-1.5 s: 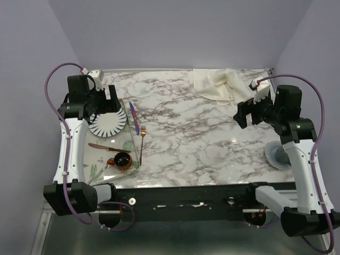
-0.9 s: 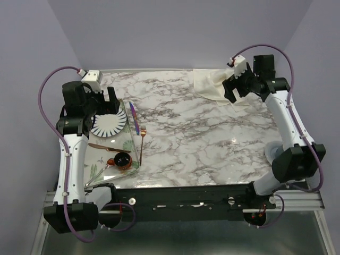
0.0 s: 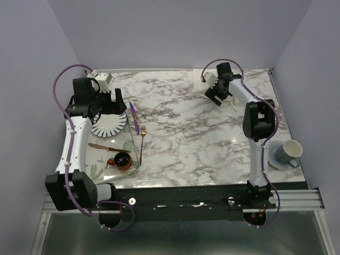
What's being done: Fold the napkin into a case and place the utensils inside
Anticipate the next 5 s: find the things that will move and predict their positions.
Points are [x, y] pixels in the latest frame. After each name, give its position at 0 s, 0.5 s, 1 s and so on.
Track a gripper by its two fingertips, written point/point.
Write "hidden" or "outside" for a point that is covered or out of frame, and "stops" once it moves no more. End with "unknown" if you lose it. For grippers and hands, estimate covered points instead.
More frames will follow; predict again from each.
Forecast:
cream cloth napkin: [222, 87] [219, 103] [216, 120] [214, 130] [215, 130] [215, 130] [205, 128] [206, 130] [205, 128] [203, 122] [202, 111]
robot's left gripper: [110, 105]/[126, 107] [112, 105]/[127, 108] [131, 109]/[142, 118] [169, 128]/[170, 137] [175, 131]/[173, 140] [172, 140]/[172, 140] [156, 130]/[156, 130] [162, 122]/[162, 122] [163, 120]/[163, 120] [162, 118]/[162, 118] [151, 96]/[151, 96]
robot's right gripper: [217, 104]/[225, 94] [219, 108]/[219, 108] [219, 144]/[219, 144] [229, 158]/[229, 158] [232, 159]/[232, 159] [233, 157]/[233, 157] [217, 126]/[218, 122] [229, 158]/[234, 146] [227, 146]/[234, 136] [235, 132]/[235, 132] [248, 102]/[248, 102]

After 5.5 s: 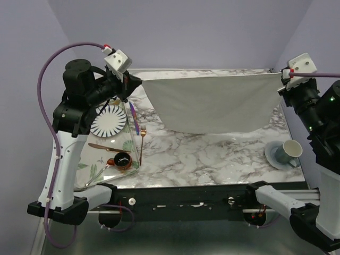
cream cloth napkin: [212, 103] [211, 99] [208, 36] [189, 66] [190, 98] [192, 106] [195, 120] [195, 120] [195, 120] [198, 127] [199, 131]
robot's left gripper: [142, 80]/[142, 80] [153, 37]/[153, 37] [143, 2]/[143, 2] [148, 75]/[148, 75] [150, 107]/[150, 107] [157, 137]/[157, 137] [150, 149]/[150, 155] [152, 143]/[154, 149] [157, 141]/[159, 144] [159, 152]/[160, 155] [155, 155]/[156, 160]
robot's right gripper: [284, 74]/[284, 74] [268, 41]/[268, 41] [273, 0]/[273, 0] [233, 79]/[233, 79] [231, 103]/[231, 103] [236, 128]/[236, 128] [242, 158]/[241, 147] [240, 149]/[243, 137] [240, 153]/[242, 150] [245, 159]/[247, 155] [246, 167]/[248, 162]

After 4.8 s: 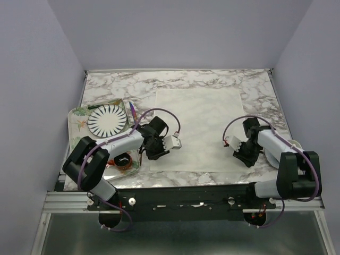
robot's left gripper: [156, 156]/[157, 159] [156, 115]/[162, 126] [152, 70]/[164, 73] [151, 84]/[160, 84] [152, 90]/[160, 89] [153, 91]/[160, 90] [154, 91]/[160, 90] [157, 89]/[159, 89] [158, 90]/[161, 89] [158, 91]/[161, 91] [159, 92]/[159, 92]
robot's right gripper: [248, 167]/[250, 163] [239, 118]/[247, 109] [231, 70]/[246, 65] [230, 88]/[243, 87] [231, 92]/[243, 93] [232, 91]/[244, 93] [232, 94]/[241, 95] [234, 94]/[238, 94] [234, 95]/[234, 95] stops

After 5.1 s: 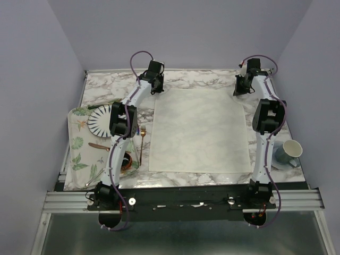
cream cloth napkin: [199, 132] [199, 132] [199, 133] [200, 140] [200, 144] [200, 149] [200, 151] [201, 140] stops
robot's left gripper: [159, 91]/[159, 91] [158, 88]/[158, 88] [157, 92]/[157, 92] [153, 111]/[153, 111] [153, 132]/[153, 132] [154, 142]/[154, 142] [156, 138]/[156, 138] [158, 120]/[158, 120] [157, 112]/[157, 112] [155, 137]/[155, 137] [154, 136]/[158, 141]
robot's right gripper: [233, 95]/[233, 95] [236, 90]/[236, 90] [238, 97]/[238, 97] [242, 115]/[242, 115] [242, 137]/[242, 137] [243, 152]/[243, 152] [242, 145]/[242, 145] [239, 126]/[239, 126] [243, 119]/[243, 119] [243, 137]/[244, 137] [242, 142]/[249, 134]

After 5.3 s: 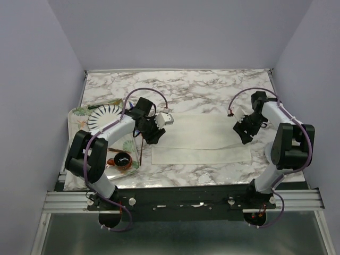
robot's left gripper: [155, 136]/[158, 143] [154, 138]/[156, 145] [158, 142]/[158, 149] [158, 143]/[157, 149] [157, 146]/[157, 149] [158, 145]/[158, 146] [158, 144]/[157, 148] [158, 143]/[158, 147] [157, 144]/[157, 147] [157, 143]/[157, 143] [156, 136]/[156, 136]
robot's right gripper: [243, 143]/[248, 136] [243, 145]/[243, 145] [244, 144]/[244, 144] [244, 142]/[244, 142] [244, 142]/[244, 142] [244, 142]/[244, 142] [244, 141]/[244, 141] [243, 141]/[243, 141] [243, 141]/[243, 141] [243, 141]/[243, 141] [244, 136]/[244, 136]

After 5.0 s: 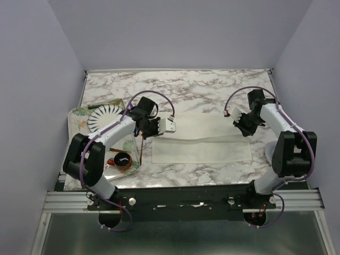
robot's left gripper: [156, 136]/[156, 136] [156, 145]/[156, 145] [155, 157]/[155, 157] [156, 150]/[156, 150] [155, 167]/[155, 167] [159, 153]/[159, 153] [158, 145]/[158, 145] [156, 153]/[156, 153] [157, 152]/[157, 152] [158, 145]/[158, 145] [155, 156]/[155, 156]
robot's right gripper: [244, 136]/[244, 136] [246, 146]/[246, 146] [244, 152]/[244, 152] [248, 145]/[248, 145] [245, 155]/[245, 155] [245, 154]/[245, 154] [248, 146]/[248, 146] [246, 155]/[246, 155] [245, 154]/[245, 154] [248, 153]/[248, 153] [245, 156]/[245, 156]

